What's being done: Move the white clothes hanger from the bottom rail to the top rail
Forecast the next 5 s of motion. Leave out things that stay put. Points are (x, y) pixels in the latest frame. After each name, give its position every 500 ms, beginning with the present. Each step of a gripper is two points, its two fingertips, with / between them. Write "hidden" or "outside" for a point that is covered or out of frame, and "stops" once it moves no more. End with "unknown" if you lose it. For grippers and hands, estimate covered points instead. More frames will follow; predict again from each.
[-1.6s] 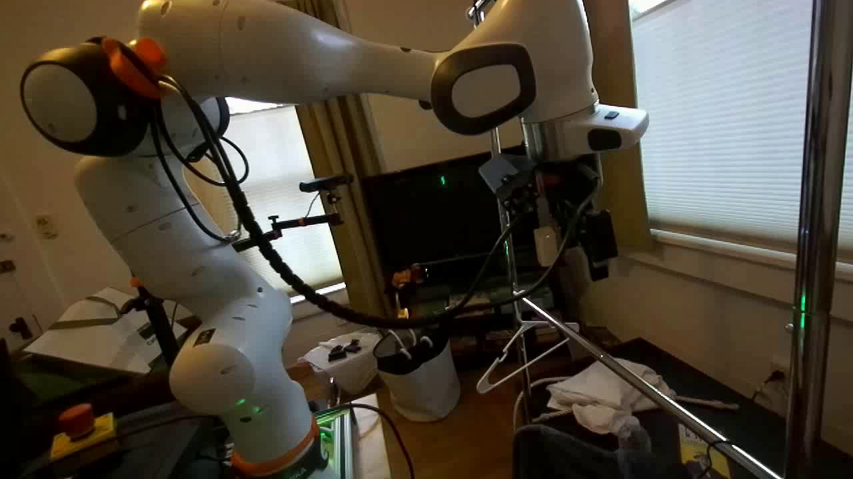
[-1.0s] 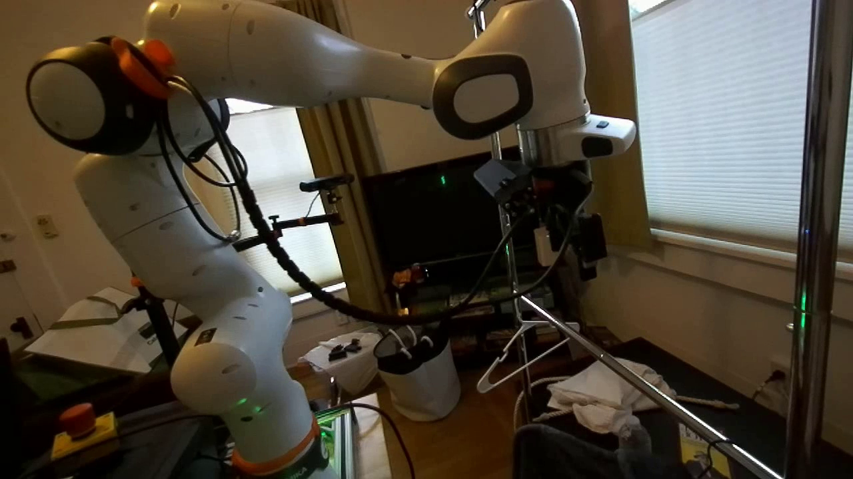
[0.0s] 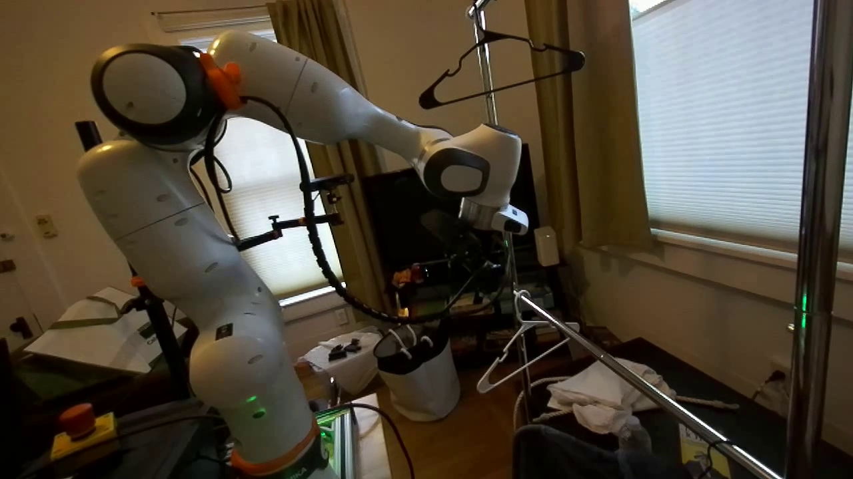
white clothes hanger: (526, 345) (526, 345) (526, 345) (526, 345) (526, 345) (526, 345) (526, 345) (526, 345) (521, 341) (524, 323) (494, 342)
gripper: (477, 304)/(453, 281) (477, 304)/(453, 281) (452, 329)/(429, 307) (444, 360)/(420, 343) (469, 354)/(441, 345) (482, 370)/(455, 361) (489, 382)/(467, 372) (493, 380)/(478, 373) (490, 378)/(487, 377) (494, 363)/(492, 362) (446, 376)/(444, 374)

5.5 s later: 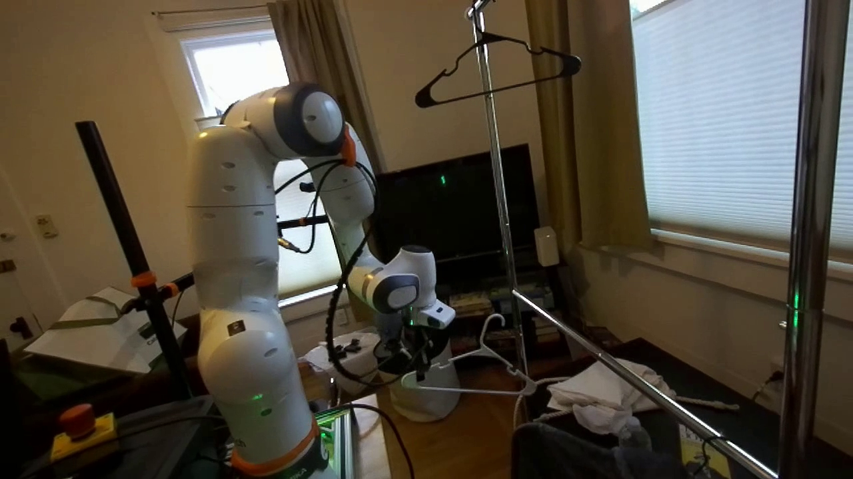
white clothes hanger: (475, 366) (462, 363) (480, 344) (497, 307) (507, 224) (509, 170) (535, 123) (582, 55) (597, 17) (567, 4) (592, 3)
gripper: (421, 378)/(420, 376) (399, 354)/(399, 352) (414, 338)/(415, 336) (422, 300)/(424, 298) (422, 258)/(424, 256) (418, 228)/(419, 226) (441, 198)/(440, 197) (506, 122)/(505, 122) (522, 77)/(521, 77) outside outside

